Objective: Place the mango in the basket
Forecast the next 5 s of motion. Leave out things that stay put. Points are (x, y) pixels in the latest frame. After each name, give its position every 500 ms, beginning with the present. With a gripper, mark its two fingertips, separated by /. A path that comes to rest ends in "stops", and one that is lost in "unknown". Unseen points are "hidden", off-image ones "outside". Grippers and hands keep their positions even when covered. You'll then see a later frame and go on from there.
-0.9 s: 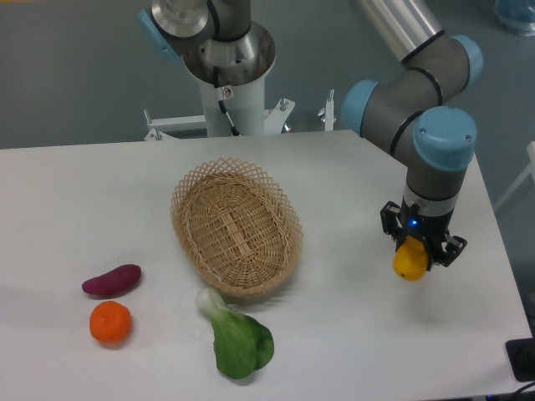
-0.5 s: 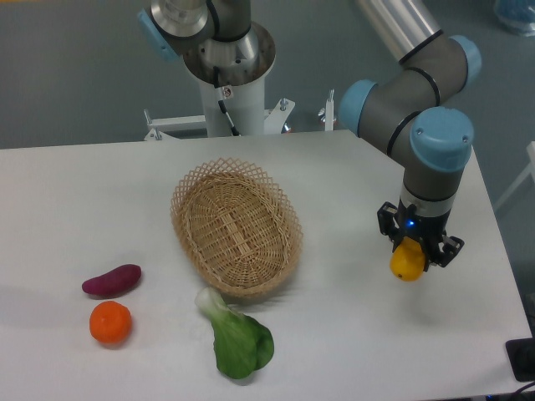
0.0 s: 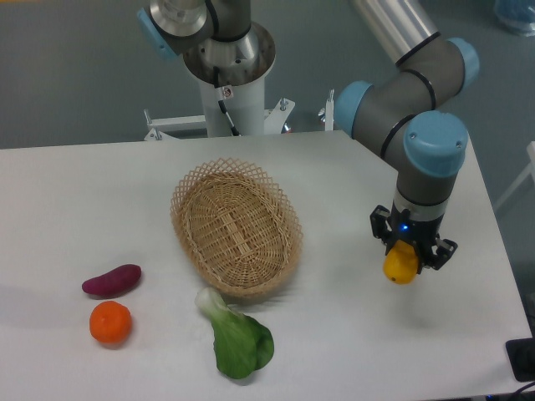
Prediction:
yellow mango: (405, 255) (363, 250) (314, 241) (258, 239) (234, 232) (231, 242) stops
gripper: (418, 265)/(398, 255) (375, 268)/(356, 257) (323, 248)/(306, 236) (262, 253)/(245, 240) (241, 244)/(224, 229) (245, 245)/(214, 217) (284, 249)/(247, 224) (335, 265)/(292, 242) (386, 257)/(341, 234) (422, 251)/(377, 226) (438, 250)/(395, 223)

